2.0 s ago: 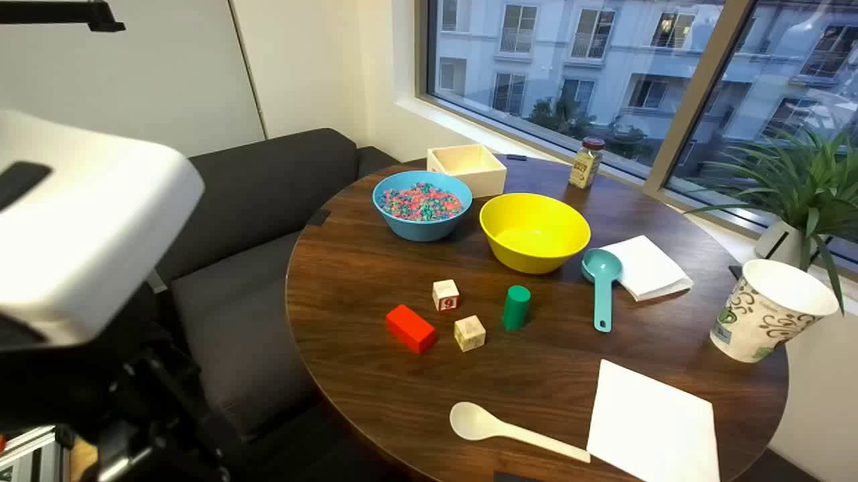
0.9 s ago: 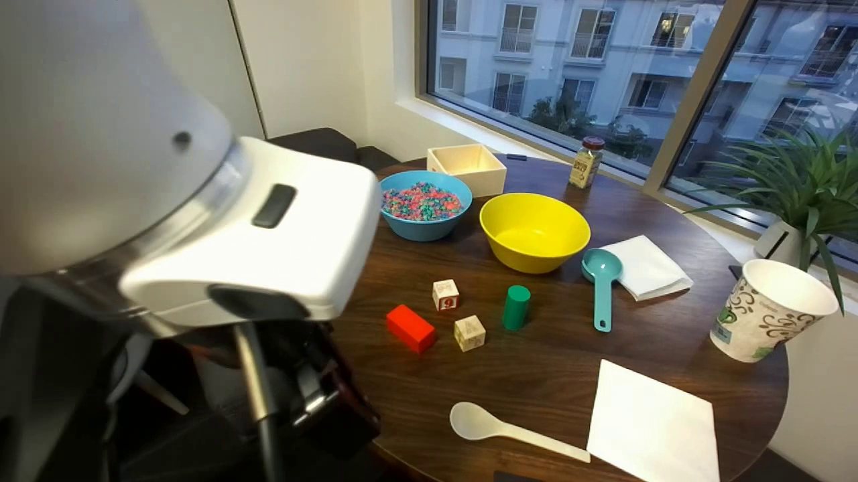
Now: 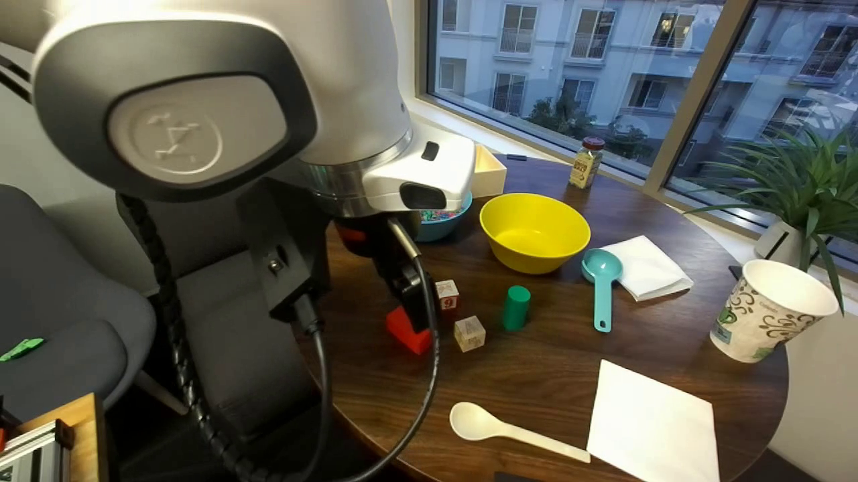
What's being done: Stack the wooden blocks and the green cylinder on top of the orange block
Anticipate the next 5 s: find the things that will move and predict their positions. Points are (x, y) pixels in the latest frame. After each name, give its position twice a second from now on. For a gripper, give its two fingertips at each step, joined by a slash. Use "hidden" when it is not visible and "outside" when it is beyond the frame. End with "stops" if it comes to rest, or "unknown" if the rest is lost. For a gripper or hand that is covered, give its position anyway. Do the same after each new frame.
wooden block with red letter: (445, 295) hidden hidden (445, 295) (444, 293) (435, 286) (414, 304) (401, 316) stops
gripper: (423, 327)/(388, 277) (446, 319)/(415, 273) (458, 314)/(430, 271) (451, 303)/(436, 280) (450, 299)/(439, 283) (444, 290)/(431, 275) (424, 308)/(408, 293) (410, 323)/(392, 307) stops

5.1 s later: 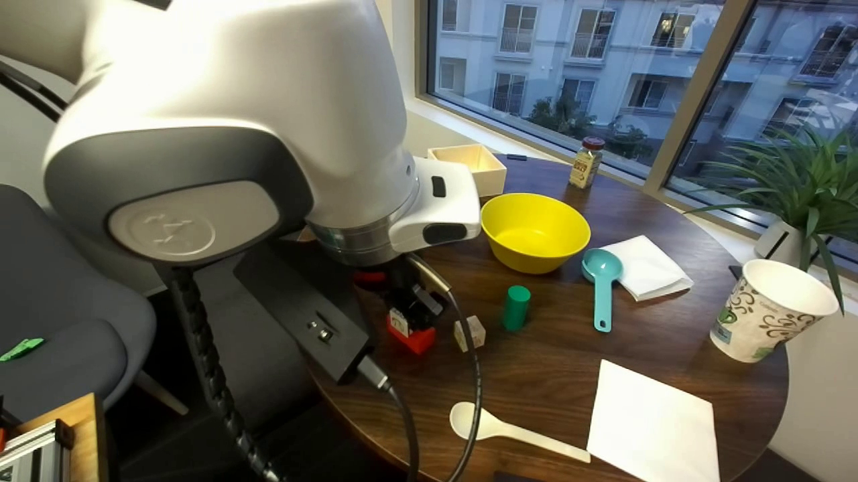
gripper: (416, 325)/(397, 310) (420, 322)/(401, 308) (420, 320)/(401, 306) (420, 318)/(400, 305) (419, 316)/(399, 304) (435, 321)/(388, 294) (477, 338)/(422, 297) (495, 351)/(448, 305) (496, 351)/(460, 311) (488, 342)/(474, 325) (496, 326)/(481, 309)

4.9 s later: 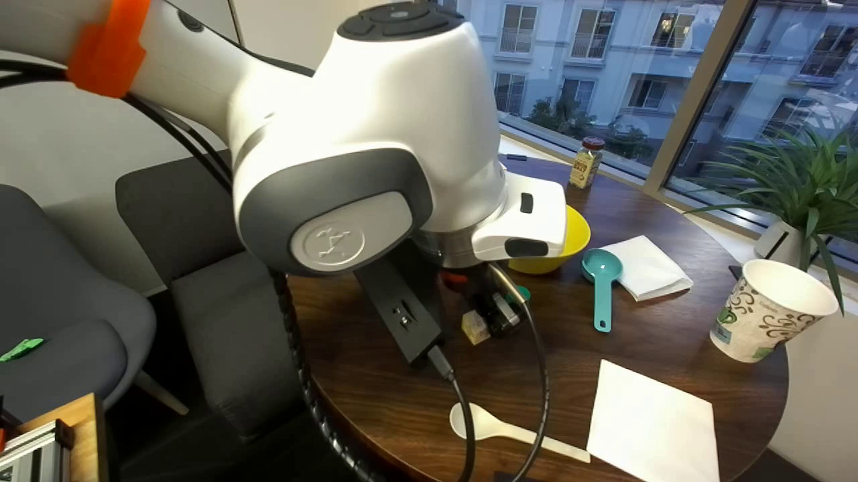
wooden block with yellow markings: (477, 327) (454, 294) (418, 283) (400, 288) (399, 292) (399, 294) (399, 295) (402, 296) (403, 296) (404, 296) hidden
gripper: (495, 331)/(480, 314) (475, 293)/(458, 278) (433, 282)/(415, 270) (418, 289)/(399, 278) (420, 292)/(400, 282) (419, 291)/(398, 282) (420, 294)/(399, 284) (420, 296)/(400, 286) (424, 296)/(403, 286) (422, 294)/(402, 284) (440, 295)/(395, 273)

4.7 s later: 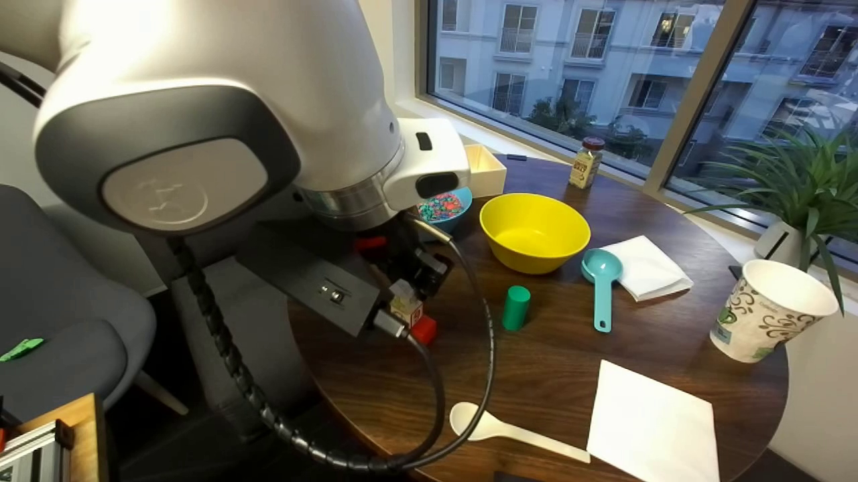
green cylinder: (516, 308) (516, 308) (516, 308) (516, 308) (515, 308) (513, 304) (510, 292) (505, 281) (464, 274) (422, 268) (407, 269)
gripper: (424, 295)/(401, 283) (464, 290)/(407, 262) (519, 305)/(463, 264) (537, 311)/(489, 268) (535, 310)/(495, 270) (531, 310)/(508, 287) (527, 308)/(512, 293) (523, 278)/(507, 264) (483, 253)/(466, 239) (439, 265)/(424, 249) (424, 267)/(409, 250)

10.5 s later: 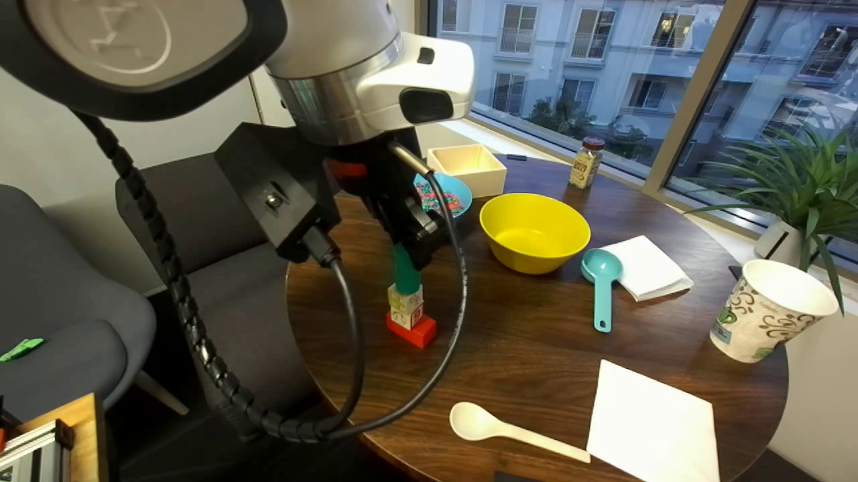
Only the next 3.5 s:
gripper: (423, 266)/(407, 251) (423, 265)/(407, 251) (422, 262)/(406, 248) (421, 264)/(406, 249) (421, 265)/(405, 250) (421, 267)/(404, 251) (432, 273)/(391, 235) (443, 232)/(395, 195)

